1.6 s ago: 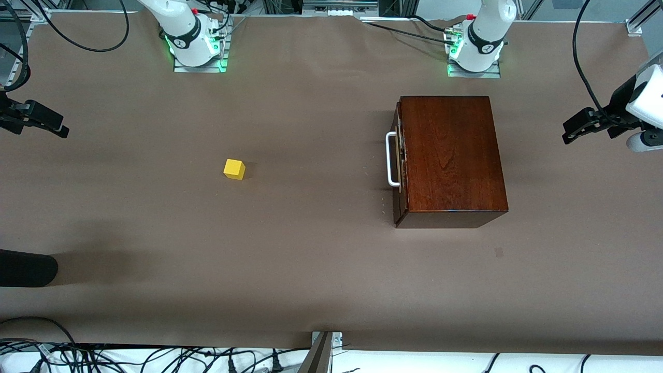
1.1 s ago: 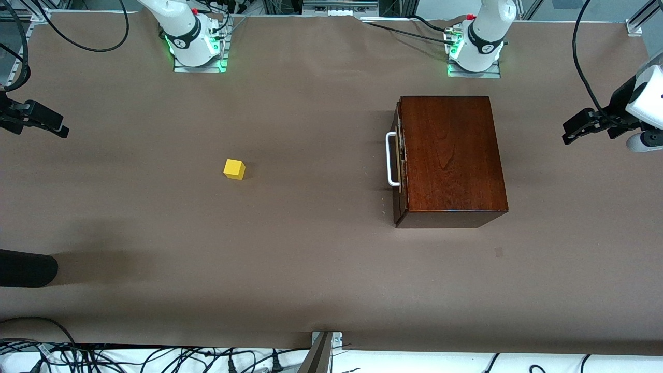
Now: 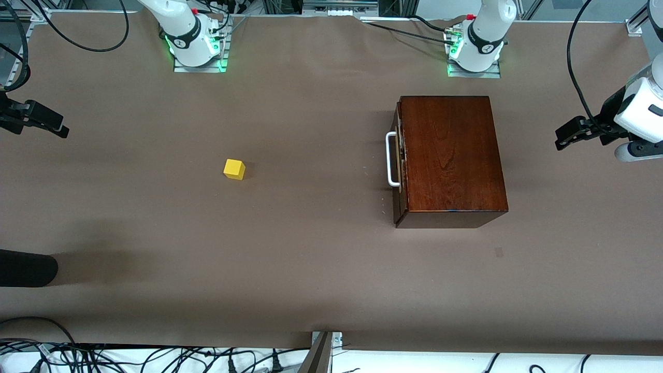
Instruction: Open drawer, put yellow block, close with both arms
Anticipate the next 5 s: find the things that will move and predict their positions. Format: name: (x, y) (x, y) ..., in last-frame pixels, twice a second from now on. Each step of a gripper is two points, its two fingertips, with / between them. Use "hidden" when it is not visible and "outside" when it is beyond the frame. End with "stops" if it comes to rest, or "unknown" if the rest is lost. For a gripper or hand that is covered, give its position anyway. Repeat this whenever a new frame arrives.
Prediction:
robot's left gripper: (559, 146)/(601, 141) (553, 143)/(596, 140) (545, 142)/(588, 139) (511, 142)/(553, 143) (443, 129)/(482, 135) (387, 116)/(423, 122) (369, 124)/(402, 126) (353, 137)/(384, 137) (358, 150)/(388, 151) (362, 153)/(391, 154) (363, 153)/(392, 155)

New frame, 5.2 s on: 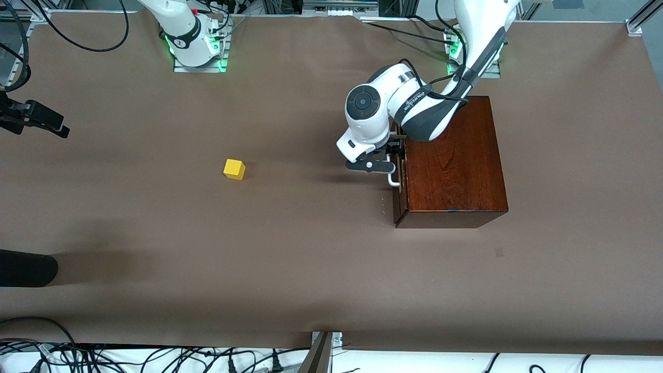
wooden drawer with white handle: (439, 160) (439, 160) (434, 160) (415, 160) (412, 160) (409, 160) (405, 160) (402, 160) (408, 160) stops
robot's left gripper: (363, 153)/(392, 155) (361, 152)/(390, 154) (354, 151)/(382, 152) (334, 148)/(363, 149) (331, 147)/(359, 147) (328, 147)/(356, 147) (324, 146)/(352, 147) (324, 147)/(353, 150) (334, 143)/(364, 147) (343, 133)/(375, 136) (403, 151)/(442, 150)
robot's right gripper: (23, 130)/(65, 134) (23, 130)/(65, 134) (23, 130)/(65, 134) (23, 130)/(65, 134) (23, 130)/(65, 134) (23, 130)/(65, 134) (23, 130)/(65, 134) (23, 130)/(65, 134) (23, 130)/(65, 134) (23, 130)/(65, 134) (54, 127)/(96, 129)

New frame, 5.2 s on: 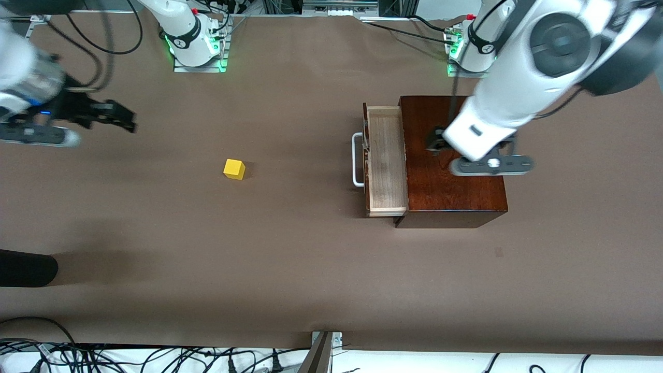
yellow block: (234, 169) (234, 169) (234, 169) (234, 170) (221, 166) (206, 162) (245, 139) (319, 125) (364, 127) (379, 133) (380, 138)
robot's left gripper: (436, 151)/(477, 150) (533, 139)/(577, 139) (559, 132)/(601, 132) (562, 135)/(603, 134) (573, 140)/(613, 137) stops
robot's right gripper: (94, 125)/(134, 129) (177, 140)/(209, 147) (211, 161)/(237, 167) (225, 167)/(249, 172) (227, 173)/(241, 175) (199, 162)/(217, 166) (244, 127)/(261, 137) (321, 116)/(332, 131) (365, 118)/(369, 136) (381, 127)/(383, 144) (380, 138)/(382, 154)

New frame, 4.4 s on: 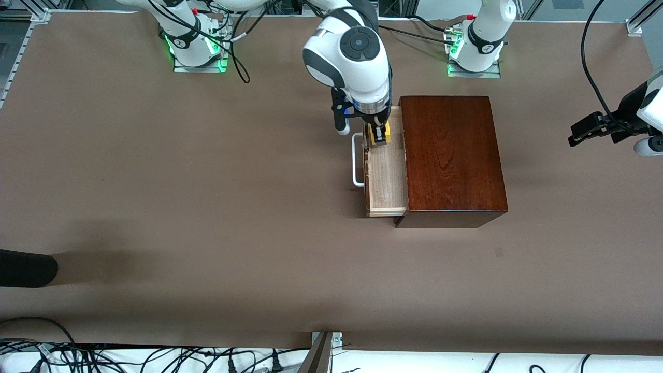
yellow block: (379, 133) (380, 137) (381, 142) stops
robot's left gripper: (572, 142)/(612, 139) (572, 142)/(612, 139) (572, 142)/(612, 139) (568, 142)/(608, 139) (561, 142)/(602, 140) (482, 134)/(520, 126) (392, 120)/(422, 101) (345, 124)/(367, 100) (332, 151)/(347, 125) (333, 159)/(345, 132) (336, 164)/(345, 137)
robot's right gripper: (380, 126)/(382, 142) (380, 137)/(382, 153) (378, 131)/(381, 158) (351, 125)/(358, 155) (254, 142)/(276, 171) (151, 151)/(184, 168) (65, 143)/(105, 148) (37, 135)/(78, 137) (41, 135)/(82, 136) stops

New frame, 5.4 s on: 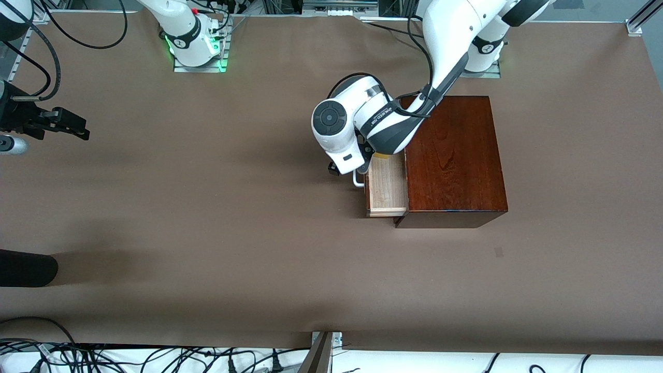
wooden drawer with white handle: (408, 160) (408, 160) (408, 160) (408, 160) (417, 160) (425, 160) (435, 160) stops
robot's left gripper: (339, 167)/(347, 140) (340, 169)/(347, 142) (344, 171)/(348, 144) (345, 173)/(348, 145) (352, 180)/(355, 152) (365, 186)/(366, 158) (374, 190)/(375, 161) (383, 191)/(385, 162) (381, 189)/(383, 160) (376, 169)/(381, 137) (407, 159)/(426, 128)

